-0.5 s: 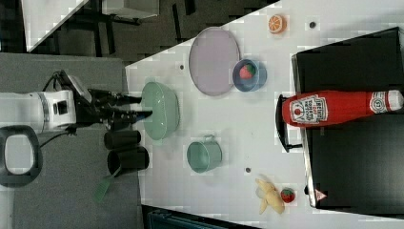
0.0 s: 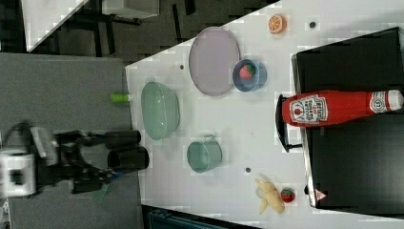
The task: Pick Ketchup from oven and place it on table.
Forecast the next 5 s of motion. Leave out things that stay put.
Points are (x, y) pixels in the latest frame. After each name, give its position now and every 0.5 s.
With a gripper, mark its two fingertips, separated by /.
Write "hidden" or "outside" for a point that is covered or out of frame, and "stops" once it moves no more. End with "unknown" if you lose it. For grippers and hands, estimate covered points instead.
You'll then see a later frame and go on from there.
red plush ketchup bottle: (338, 108) (338, 108) (338, 108) (338, 108) (341, 111) (345, 114) (301, 109) (238, 102) (175, 95) (177, 100) (209, 110)
black robot gripper: (116, 139)/(122, 174) (183, 125)/(191, 166) (249, 110)/(261, 157) (297, 99)/(306, 147) (305, 98)/(312, 139) (311, 98)/(316, 132) (272, 97)/(280, 126) (216, 95)/(229, 121) (161, 94)/(177, 116) (165, 100)/(182, 120) (199, 109)/(214, 128)

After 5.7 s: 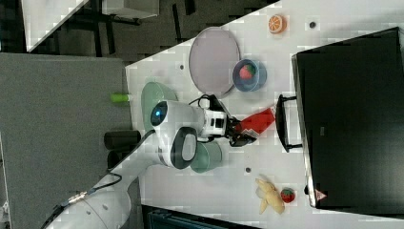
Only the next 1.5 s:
black robot gripper: (244, 123)/(256, 139) (206, 114)/(219, 132) (168, 106)/(182, 125) (130, 97)/(144, 119)

